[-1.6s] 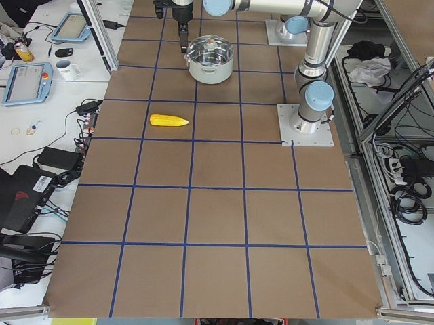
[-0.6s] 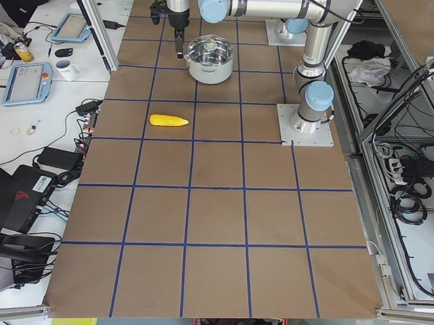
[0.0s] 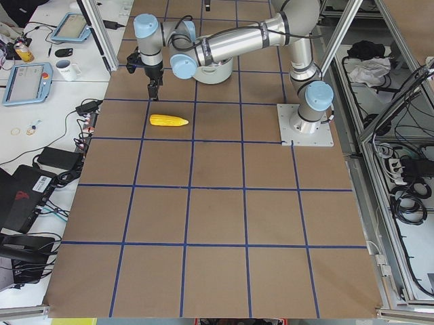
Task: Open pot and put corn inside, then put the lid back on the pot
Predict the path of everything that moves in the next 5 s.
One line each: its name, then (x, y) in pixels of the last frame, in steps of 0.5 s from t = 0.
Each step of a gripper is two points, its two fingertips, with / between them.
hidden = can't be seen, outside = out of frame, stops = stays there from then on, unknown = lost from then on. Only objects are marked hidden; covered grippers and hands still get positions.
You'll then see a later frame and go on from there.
yellow corn cob: (168, 121) (168, 121) (168, 121) (169, 119) (173, 99) (178, 79) (185, 64) (193, 52) (201, 40) (205, 43) (207, 51)
robot's left gripper: (156, 106)/(160, 91) (159, 121)/(163, 107) (164, 128)/(168, 114) (165, 126)/(167, 119) (168, 114)/(168, 107) (174, 89)/(174, 84) (182, 62)/(181, 58) (191, 47)/(191, 42) (198, 42)/(198, 38) (201, 46)/(201, 42) (202, 50)/(203, 46)
robot's right gripper: (207, 19)/(208, 9) (204, 42)/(206, 32) (206, 47)/(208, 38) (208, 48)/(210, 39) (209, 48)/(211, 41) (208, 46)/(210, 41) (210, 28)/(211, 22) outside outside stops

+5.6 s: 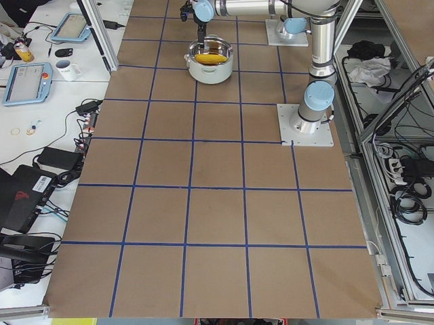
robot's left gripper: (202, 47)/(204, 36) (187, 67)/(187, 56) (176, 81)/(174, 68) (177, 67)/(175, 54) (185, 62)/(182, 48) (187, 59)/(184, 45) (190, 57)/(187, 43) (191, 53)/(189, 39) stops
robot's right gripper: outside outside (203, 35)/(204, 29) (205, 44)/(205, 39) (206, 47)/(206, 41) stops

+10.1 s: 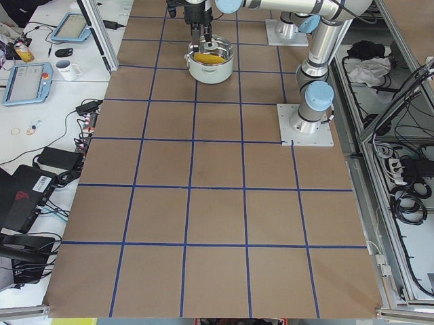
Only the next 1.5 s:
robot's right gripper: (211, 46)/(211, 40) (205, 33)/(207, 23) outside outside

